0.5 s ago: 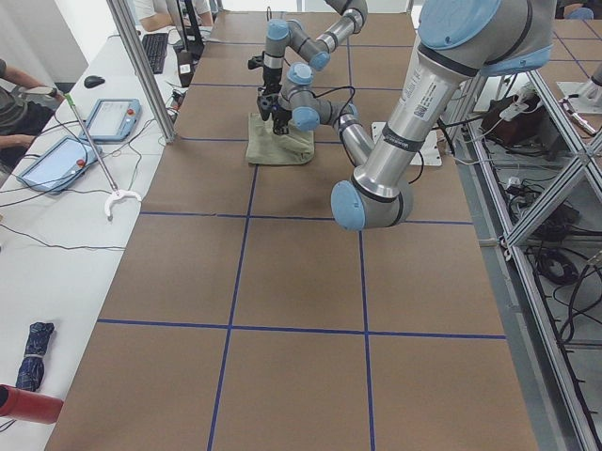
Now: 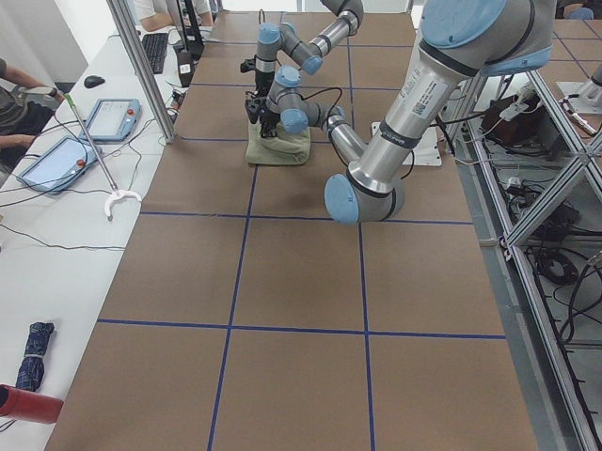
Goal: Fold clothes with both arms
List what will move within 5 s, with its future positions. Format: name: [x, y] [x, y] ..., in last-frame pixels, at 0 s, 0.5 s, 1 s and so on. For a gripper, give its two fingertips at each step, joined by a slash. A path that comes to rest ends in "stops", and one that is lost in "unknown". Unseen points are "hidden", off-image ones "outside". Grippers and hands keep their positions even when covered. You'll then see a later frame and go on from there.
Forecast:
robot's left gripper: [260, 139]/[259, 138] [242, 148]/[237, 134] [230, 157]/[228, 137] [226, 165]/[225, 144] [226, 167]/[226, 145] [228, 167]/[227, 145] [228, 171]/[230, 150] [207, 217]/[221, 196] [199, 278]/[222, 256] [211, 298]/[234, 275] [218, 314]/[239, 289]
robot's right gripper: [262, 113]/[262, 113] [257, 113]/[265, 109] [268, 122]/[278, 114] [283, 135]/[288, 124] [268, 133]/[271, 121] [252, 129]/[256, 116] [240, 108]/[244, 95] [245, 57]/[246, 46] [269, 21]/[266, 12] [288, 16]/[285, 8] [292, 17]/[290, 9]

